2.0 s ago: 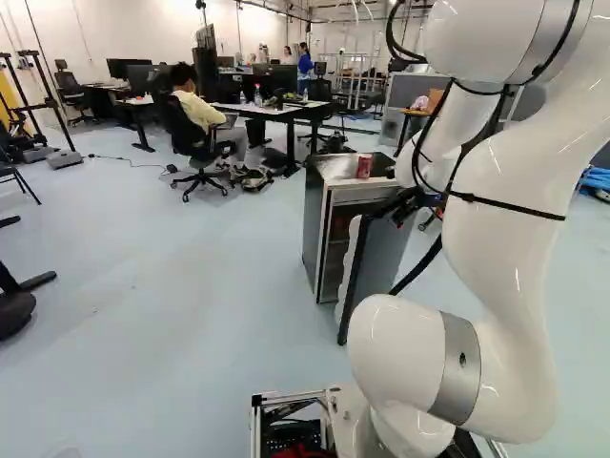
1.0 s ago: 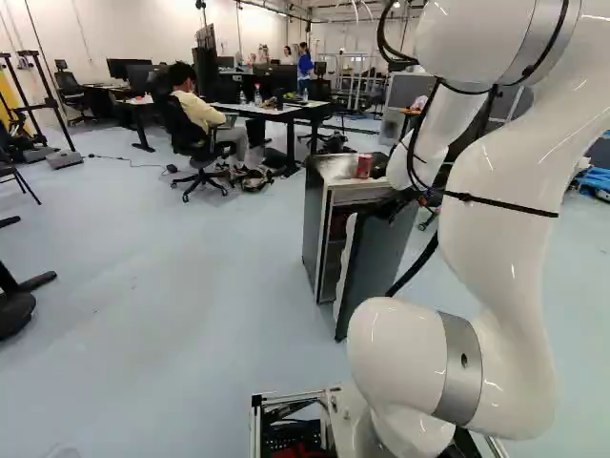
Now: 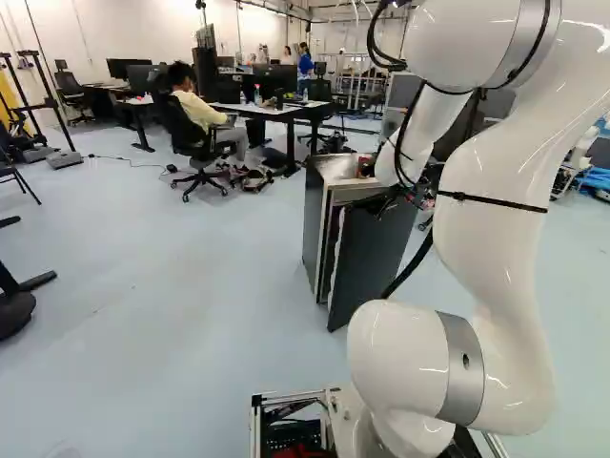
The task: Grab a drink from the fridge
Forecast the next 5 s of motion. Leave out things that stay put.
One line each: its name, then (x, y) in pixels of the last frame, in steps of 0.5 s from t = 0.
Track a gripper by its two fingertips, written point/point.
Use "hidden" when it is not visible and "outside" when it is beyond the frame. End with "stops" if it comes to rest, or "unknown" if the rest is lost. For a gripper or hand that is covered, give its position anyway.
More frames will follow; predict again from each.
robot's right gripper: (377, 218)/(405, 201) (372, 215)/(399, 199) (366, 212)/(394, 198) (362, 210)/(391, 197) (362, 209)/(390, 197) (359, 205)/(387, 193) (356, 201)/(385, 189) (355, 199)/(384, 187) (357, 204)/(387, 192) (356, 205)/(388, 195) (347, 193)/(381, 187)

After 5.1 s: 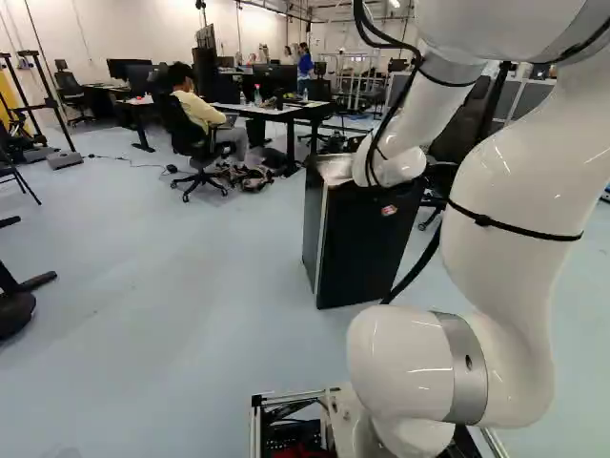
robot's right gripper: (345, 190)/(379, 185) (346, 172)/(381, 172) (346, 170)/(381, 174) (344, 166)/(378, 168) (344, 166)/(377, 167) (348, 165)/(379, 167) (348, 162)/(378, 164) (355, 163)/(368, 163) (357, 158)/(369, 159) (358, 149)/(370, 150) (358, 148)/(370, 148)

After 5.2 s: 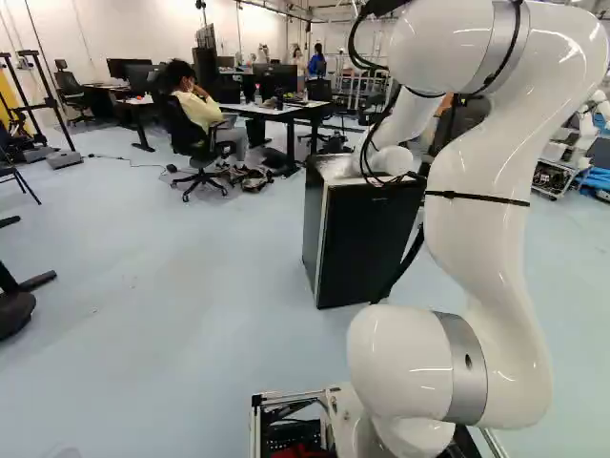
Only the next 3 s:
robot's right gripper: (357, 148)/(369, 149) (353, 150)/(365, 151) (346, 155)/(359, 155) (337, 166)/(351, 166) (331, 182)/(345, 182) (328, 196)/(343, 196) (327, 205)/(342, 204)

